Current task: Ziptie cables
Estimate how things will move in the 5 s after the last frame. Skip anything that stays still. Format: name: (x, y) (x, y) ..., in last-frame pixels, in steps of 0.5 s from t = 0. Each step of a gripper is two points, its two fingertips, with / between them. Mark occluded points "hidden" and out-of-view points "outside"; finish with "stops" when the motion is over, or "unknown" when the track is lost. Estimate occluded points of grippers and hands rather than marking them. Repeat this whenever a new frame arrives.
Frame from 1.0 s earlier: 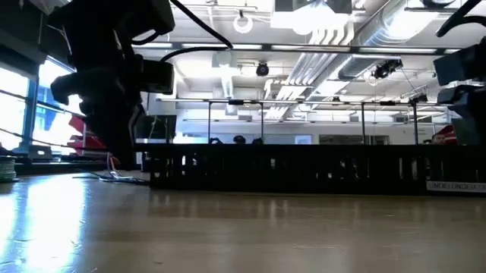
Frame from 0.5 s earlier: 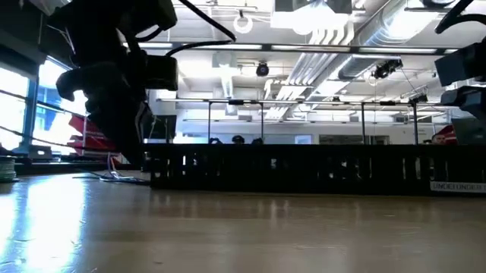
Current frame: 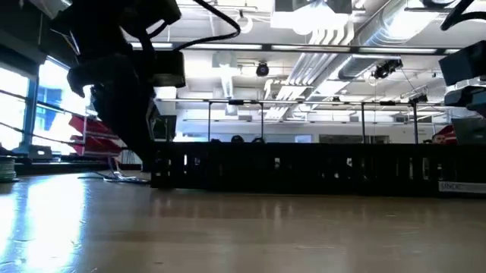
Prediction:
black slotted cable tray: (335, 169) (337, 169) (340, 170) (341, 170) (341, 170) (340, 171) (347, 171) (352, 171) (320, 169) (299, 168) (299, 168)
left gripper: (151, 168)/(156, 165) (152, 168)/(156, 165) (152, 168)/(157, 165) (151, 167)/(156, 164) (148, 166)/(153, 163) (145, 166)/(151, 163) (144, 151)/(149, 148) (156, 109)/(162, 105) (177, 74)/(182, 69) (176, 67)/(180, 62) (160, 71)/(163, 65)
right gripper: outside outside outside outside outside outside outside (450, 138)/(445, 133) (403, 130)/(398, 126) (376, 104)/(374, 98) (383, 70)/(386, 58)

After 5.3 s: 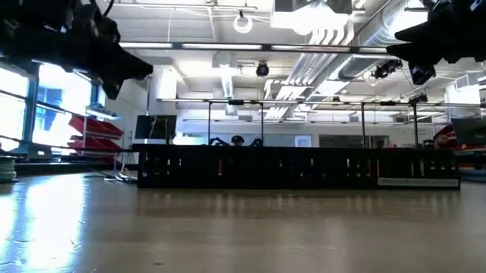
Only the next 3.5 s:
left gripper: (151, 74)/(153, 67) (143, 80)/(146, 74) (135, 87)/(138, 80) (129, 92)/(131, 86) stops
right gripper: (387, 49)/(394, 35) (381, 60)/(387, 45) (376, 70)/(381, 56) (372, 78)/(376, 64) (373, 76)/(379, 61) (374, 75)/(382, 57) stops

